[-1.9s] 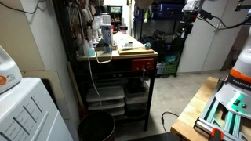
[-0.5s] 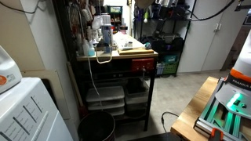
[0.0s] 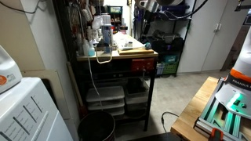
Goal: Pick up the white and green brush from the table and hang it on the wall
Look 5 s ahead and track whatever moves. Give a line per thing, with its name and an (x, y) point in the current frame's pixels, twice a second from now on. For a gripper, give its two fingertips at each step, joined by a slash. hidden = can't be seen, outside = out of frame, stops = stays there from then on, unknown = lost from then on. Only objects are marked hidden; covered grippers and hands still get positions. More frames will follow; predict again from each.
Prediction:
white and green brush: (138, 47) (138, 47) (138, 47) (138, 47) (138, 47) (136, 43) (133, 38) (130, 33) (127, 26) (125, 17) (125, 8)
gripper: (143, 34)/(143, 39) (141, 35)/(141, 40) (138, 41)/(138, 45) (134, 44)/(135, 48) (134, 48)/(134, 50) (134, 49)/(134, 49) (129, 42)/(129, 43) (128, 34)/(129, 34) (128, 28)/(129, 29) (121, 15)/(121, 16) outside/(120, 0)

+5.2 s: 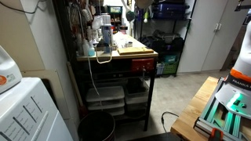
white and green brush: (125, 5) (126, 5) (126, 5) (125, 5) (124, 5) (120, 5) (117, 4) (113, 4) (112, 5) stops

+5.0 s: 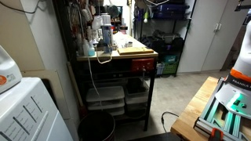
white and green brush: (113, 7) (104, 7) (101, 8) stops
gripper: outside outside outside (117, 0)/(115, 0) (129, 6)/(131, 7) (131, 4)/(135, 5) outside outside outside outside outside

